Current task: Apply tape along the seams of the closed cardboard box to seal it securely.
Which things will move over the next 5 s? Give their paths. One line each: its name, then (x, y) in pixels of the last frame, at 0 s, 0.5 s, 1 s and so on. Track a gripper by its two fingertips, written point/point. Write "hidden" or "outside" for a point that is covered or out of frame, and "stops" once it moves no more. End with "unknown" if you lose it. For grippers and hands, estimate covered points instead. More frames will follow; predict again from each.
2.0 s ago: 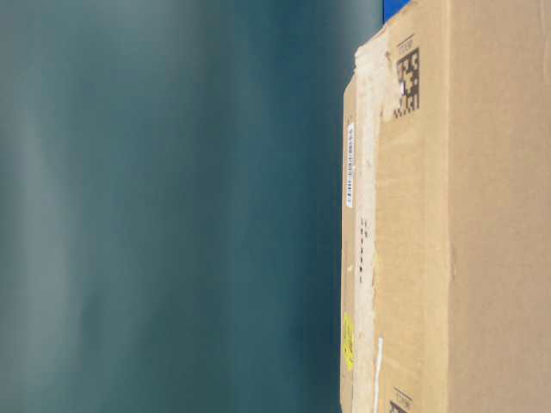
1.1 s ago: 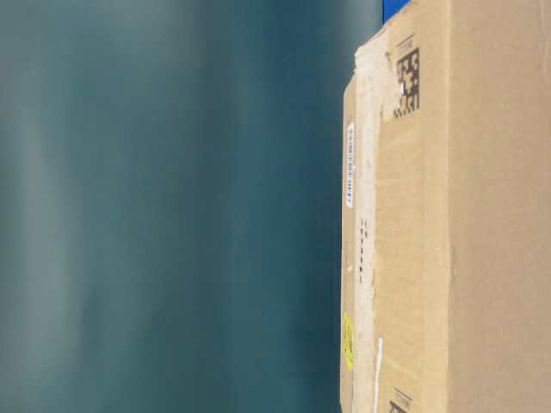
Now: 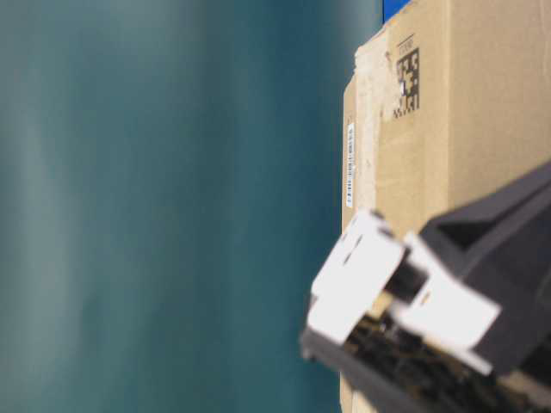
strip of brown tape: hidden hidden hidden hidden hidden (276, 196) (305, 217) (335, 237) (359, 254) stops
left gripper: outside outside outside outside outside (218, 229)/(229, 233) (264, 255)/(273, 262) (310, 281)/(317, 290) (348, 302)/(355, 314) (352, 304)/(359, 315) (356, 306)/(363, 315)

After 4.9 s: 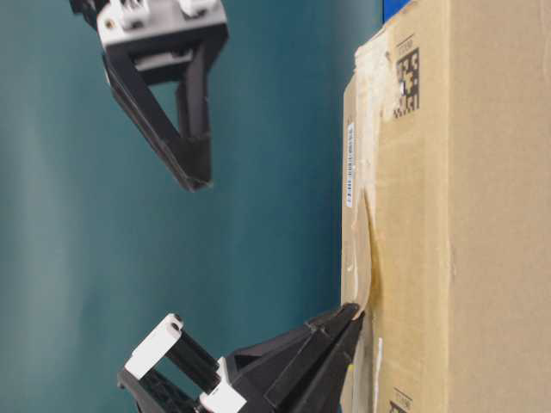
strip of brown tape: (358, 256) (359, 256) (360, 256) (365, 266) (365, 273) (364, 277) (364, 281) (368, 283) (367, 283) (363, 283) (362, 283)
left gripper: (356, 305)/(362, 315) (357, 307)/(363, 317) (358, 308)/(364, 320) (357, 308)/(362, 321) (339, 294)/(365, 330) (320, 281)/(369, 340) (315, 286)/(367, 343) (316, 299)/(368, 350) (300, 322)/(353, 369) (267, 327)/(301, 353) (278, 298)/(289, 303)
right gripper: (194, 189)/(208, 184) (270, 213)/(283, 207) (346, 236)/(358, 230) (359, 237)/(371, 231) (364, 238)/(376, 232) (364, 238)/(376, 232) (364, 237)/(376, 231) (366, 236)/(378, 230) (335, 213)/(347, 208) (276, 229)/(287, 225) (271, 282)/(281, 277)

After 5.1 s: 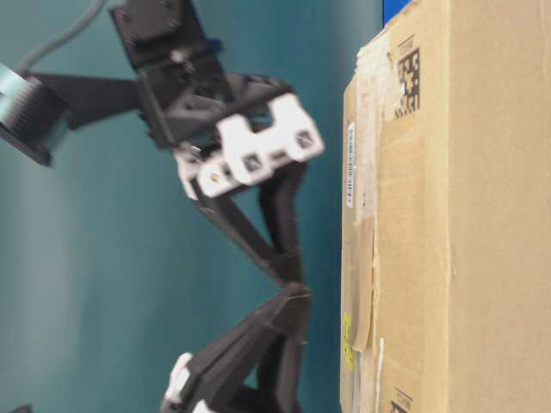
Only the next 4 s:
strip of brown tape: (362, 283) (374, 283) (380, 283) (370, 283) (371, 283) (380, 284) (388, 284) (387, 284) (373, 285)
left gripper: (296, 286)/(307, 292) (364, 279)/(374, 286) (369, 324)/(378, 330) (321, 318)/(332, 325) (357, 271)/(367, 278) (379, 292)/(389, 299) (386, 315)/(397, 321) (385, 329)/(397, 335) outside
right gripper: (290, 291)/(300, 285) (359, 290)/(371, 283) (373, 242)/(382, 237) (294, 230)/(304, 225) (319, 286)/(330, 280) (361, 304)/(372, 298) (386, 282)/(397, 276) (389, 236)/(400, 230) (234, 151)/(246, 146)

